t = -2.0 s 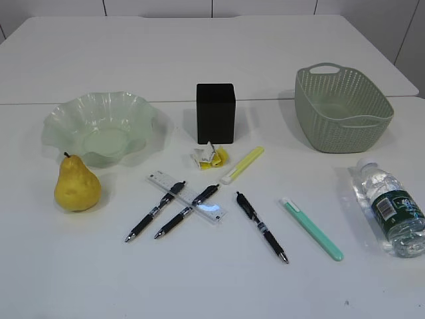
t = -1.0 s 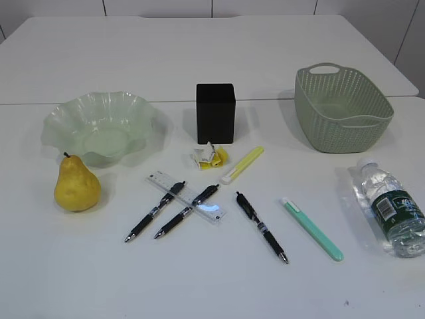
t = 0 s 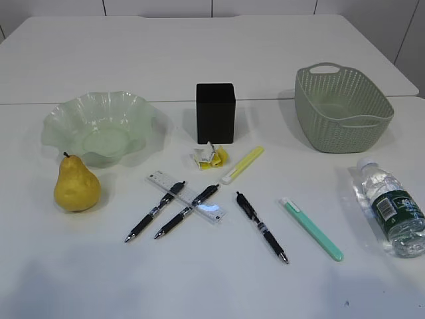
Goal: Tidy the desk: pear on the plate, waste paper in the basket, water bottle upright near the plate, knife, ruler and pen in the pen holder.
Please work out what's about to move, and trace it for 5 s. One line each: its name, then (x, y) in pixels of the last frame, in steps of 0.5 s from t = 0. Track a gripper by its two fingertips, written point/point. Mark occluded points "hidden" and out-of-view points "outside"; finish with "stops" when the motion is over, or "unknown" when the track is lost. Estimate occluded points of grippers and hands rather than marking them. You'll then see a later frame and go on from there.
yellow pear: (76, 185) (76, 185) (76, 185) (76, 185) (76, 185) (76, 185) (76, 185) (76, 185) (76, 187) (68, 196) (68, 173)
robot's left gripper: outside outside outside (21, 124)/(62, 123) (59, 147)/(97, 146) (61, 159)/(97, 158) (63, 167)/(98, 167) (66, 169)/(91, 169) (67, 170)/(87, 170) (60, 180)/(79, 181) (56, 160)/(76, 160)
robot's right gripper: outside outside outside (423, 125)/outside (417, 129)/outside stops

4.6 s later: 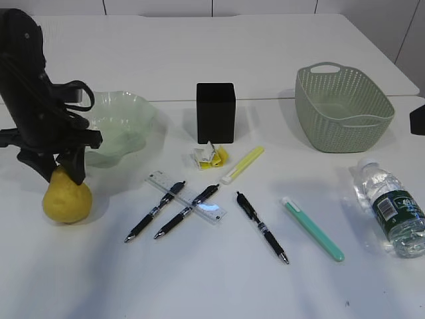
yellow pear: (67, 196) (69, 168) (78, 112) (92, 108) (95, 117) (94, 125) (94, 131) stops
robot's left gripper: (59, 179)/(78, 180) (57, 154)/(77, 154) (68, 83)/(86, 82) (81, 89)/(97, 86) (81, 110)/(96, 106) (83, 119)/(99, 114) (80, 120)/(102, 114) (76, 110)/(103, 103) (47, 65)/(78, 60) outside/(22, 13) outside
robot's right gripper: (416, 127)/outside (417, 127)/outside (417, 132)/outside (417, 132)/outside (417, 132)/outside (417, 130)/outside (417, 128)/outside (417, 127)/outside (417, 127)/outside (415, 123)/outside (415, 89)/outside

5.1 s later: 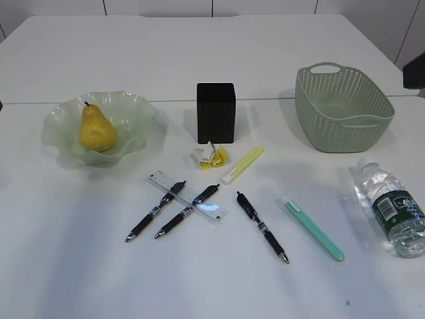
robot's right gripper: (410, 82)/outside (301, 76)/(342, 74) (215, 99)/(250, 94) (203, 131)/(234, 125) (198, 146)/(229, 140) (193, 149)/(223, 145) (194, 152)/(223, 148) (200, 152)/(220, 149) (206, 152)/(214, 150) (211, 154)/(212, 154) (212, 151)/(212, 151)

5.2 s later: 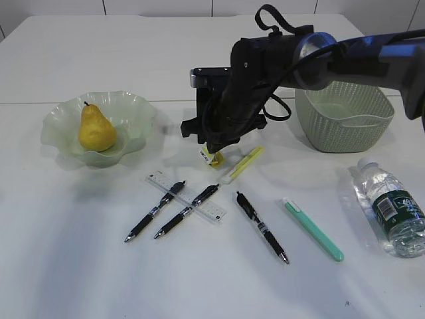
crumpled yellow and white paper: (211, 156) (214, 144) (233, 126) (264, 103) (321, 90) (350, 91) (349, 102) hidden hidden hidden hidden
robot's right gripper: (212, 149)/(212, 149) (214, 140)/(214, 140) (222, 114)/(222, 114) (265, 93)/(265, 93) (329, 81)/(329, 81) (358, 81)/(358, 81) (346, 95)/(359, 97) (343, 98)/(362, 101) (378, 68)/(400, 70) (422, 120)/outside (398, 154)/outside

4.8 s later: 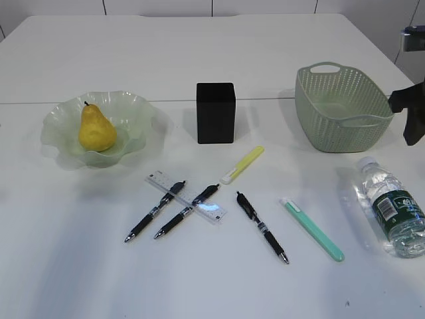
clear water bottle with green label: (394, 209) (394, 209) (394, 209) (394, 210) (393, 210) (398, 193) (414, 174) (401, 167) (330, 122) (253, 103) (251, 89)
robot's left gripper: outside outside outside outside outside outside outside outside outside outside (12, 79)/(48, 81)
robot's right gripper: (413, 140)/outside (375, 169)/(415, 166) (361, 172)/(398, 170) (363, 186)/(399, 184) (367, 191)/(391, 189) (374, 167)/(399, 165) (401, 142)/outside (388, 148)/(413, 144) (303, 81)/(317, 73) (234, 81)/(247, 69) (233, 68)/(247, 56)

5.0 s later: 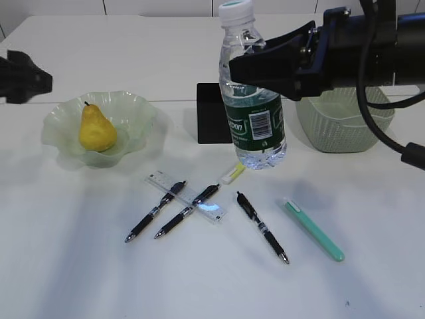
clear water bottle with green label: (251, 89) (252, 81) (247, 82) (216, 69) (196, 61) (182, 69) (177, 70) (171, 68) (150, 55) (103, 40) (74, 50)
robot's left gripper: (12, 79)/(48, 81) (91, 68)/(120, 72) (142, 79)/(164, 103) (164, 91)/(186, 118) (164, 81)/(187, 106) (169, 87)/(191, 114) (170, 88)/(191, 114) (174, 92)/(188, 111) (164, 80)/(180, 97) (96, 50)/(114, 58) (70, 60)/(89, 69)
robot's right gripper: (233, 68)/(247, 56) (234, 56)/(250, 47) (230, 56)/(244, 46) (193, 36)/(207, 23) (178, 26)/(190, 13) (154, 35)/(165, 20) (153, 34)/(164, 19) (152, 34)/(164, 19) (152, 23)/(173, 8) (181, 92)/(203, 77) (289, 170)/(316, 151)

